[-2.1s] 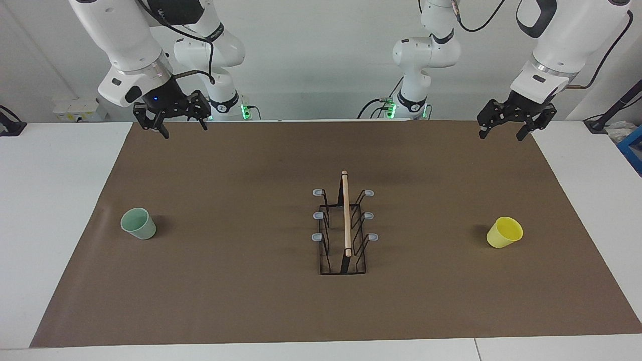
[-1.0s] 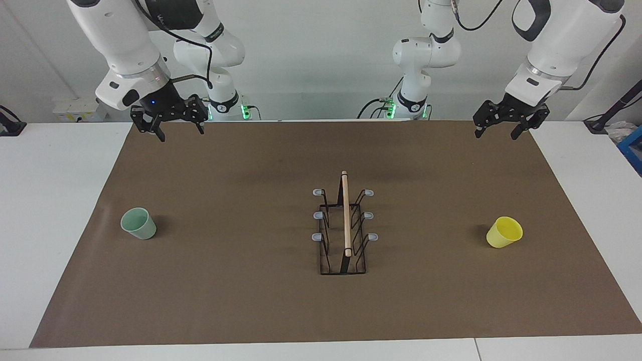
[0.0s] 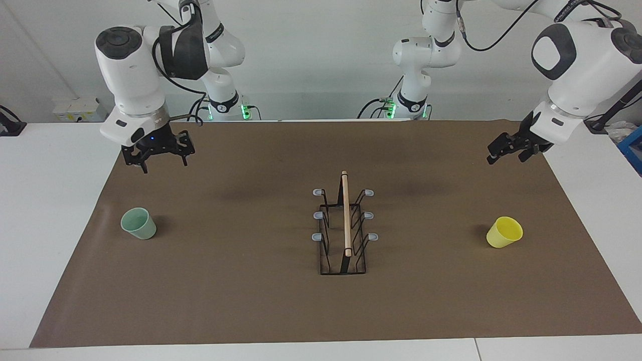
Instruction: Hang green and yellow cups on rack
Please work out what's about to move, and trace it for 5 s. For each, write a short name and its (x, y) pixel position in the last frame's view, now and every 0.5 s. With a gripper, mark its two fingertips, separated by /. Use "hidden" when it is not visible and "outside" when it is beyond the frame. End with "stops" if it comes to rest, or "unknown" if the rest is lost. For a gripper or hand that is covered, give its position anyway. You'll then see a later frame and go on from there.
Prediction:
yellow cup: (504, 232) (504, 232) (504, 232) (504, 232) (504, 232) (504, 232) (510, 233) (516, 235) (524, 227) (529, 208) (511, 185)
robot's left gripper: (495, 169)/(522, 164) (512, 200)/(523, 184) (538, 236)/(535, 213) (546, 249)/(532, 224) (524, 247)/(507, 222) (510, 245)/(490, 222) (502, 248)/(484, 229) (513, 252)/(497, 237) (528, 250)/(512, 235) (540, 229)/(526, 216) (515, 204)/(513, 195)
robot's right gripper: (145, 175)/(181, 167) (140, 202)/(167, 186) (137, 216)/(150, 193) (150, 227)/(153, 202) (160, 234)/(162, 210) (153, 238)/(151, 215) (147, 241)/(142, 219) (138, 241)/(133, 219) (136, 240)/(132, 224) (132, 241)/(130, 226) (137, 237)/(137, 223)

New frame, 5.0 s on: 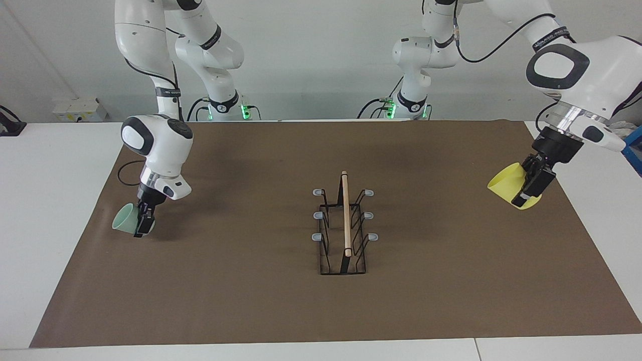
green cup: (131, 220) (137, 209) (140, 192) (142, 174) (139, 158) (142, 148) (197, 148) (232, 158) (289, 166) (293, 174) (313, 182)
yellow cup: (515, 186) (475, 174) (455, 171) (441, 171) (429, 182) (410, 200) (386, 205) (379, 202) (372, 190) (369, 193) (366, 201)
robot's left gripper: (518, 207)/(513, 197) (471, 191)/(481, 188) (433, 185)/(445, 183) (435, 182)/(448, 180) (422, 195)/(436, 195) (393, 212)/(408, 213) (378, 213)/(393, 215) (367, 209)/(382, 211) (365, 198)/(381, 200) (361, 194)/(384, 195) (363, 193)/(387, 194)
robot's right gripper: (136, 237)/(136, 223) (141, 225)/(145, 207) (144, 204)/(151, 185) (146, 179)/(157, 160) (145, 176)/(156, 156) (155, 153)/(167, 133) (204, 160)/(218, 141) (267, 171)/(282, 154) (291, 176)/(305, 160) (298, 184)/(314, 167) (315, 193)/(329, 176)

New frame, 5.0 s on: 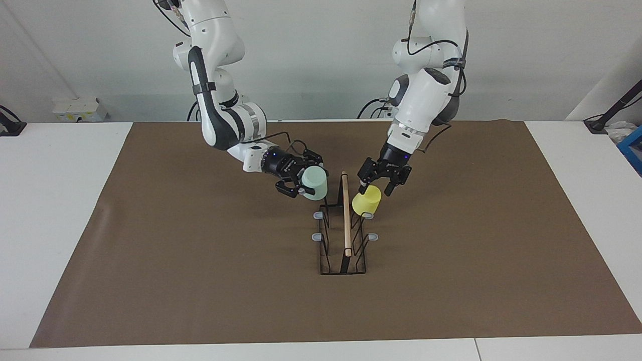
green cup: (314, 183) (319, 187) (322, 192) (321, 200) stops
robot's left gripper: (364, 193)/(388, 194) (415, 193)/(443, 195) (475, 175)/(510, 178) (496, 150)/(534, 152) (492, 144)/(528, 147) stops
robot's right gripper: (316, 194)/(329, 177) (320, 197)/(333, 180) (324, 200)/(335, 184) (316, 205)/(333, 182) (314, 207)/(331, 184) (312, 210)/(329, 187) (309, 209)/(328, 187) (301, 194)/(322, 172) (246, 211)/(268, 191) (208, 207)/(225, 182) (185, 178)/(200, 153)

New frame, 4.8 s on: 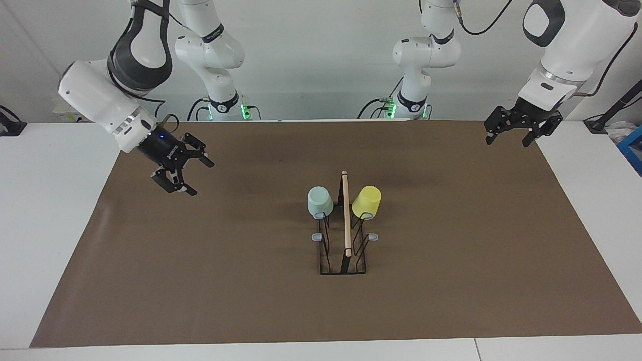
robot's right gripper: (196, 193)/(212, 168) (173, 169)/(191, 144) (150, 157)/(179, 139) (143, 154)/(175, 142) (124, 151)/(158, 142) (122, 143)/(158, 137) (135, 137)/(171, 133) (139, 144)/(176, 139) (145, 142)/(181, 138) stops

